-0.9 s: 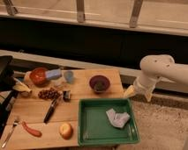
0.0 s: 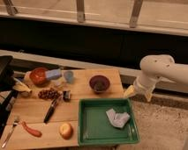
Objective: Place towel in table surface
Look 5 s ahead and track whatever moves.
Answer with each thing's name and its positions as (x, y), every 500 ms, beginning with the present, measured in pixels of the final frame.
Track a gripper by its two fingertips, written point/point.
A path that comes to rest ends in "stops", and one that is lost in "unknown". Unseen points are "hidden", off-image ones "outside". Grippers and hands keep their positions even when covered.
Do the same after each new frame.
light blue-grey towel: (118, 119) (118, 119) (118, 119) (118, 119) (118, 119) (118, 119) (117, 119) (115, 120) (113, 120) (108, 110) (93, 97)
robot's right gripper: (126, 97)/(147, 100) (126, 97)/(147, 100) (125, 98)/(147, 100) (121, 100)/(142, 101) (115, 105)/(136, 105) (112, 112)/(132, 112) (111, 116)/(131, 117) (114, 119)/(128, 120) (118, 120)/(120, 120) (116, 109)/(117, 109) (99, 93)/(100, 93)

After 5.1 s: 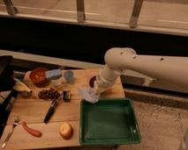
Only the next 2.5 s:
light blue-grey towel: (90, 95) (89, 95) (82, 94) (72, 93) (75, 91) (82, 93)
robot's right gripper: (98, 92)/(99, 92) (98, 92)/(99, 92) (89, 91)/(90, 91) (74, 92)/(83, 90) (74, 85)/(90, 82) (75, 84)/(91, 80)

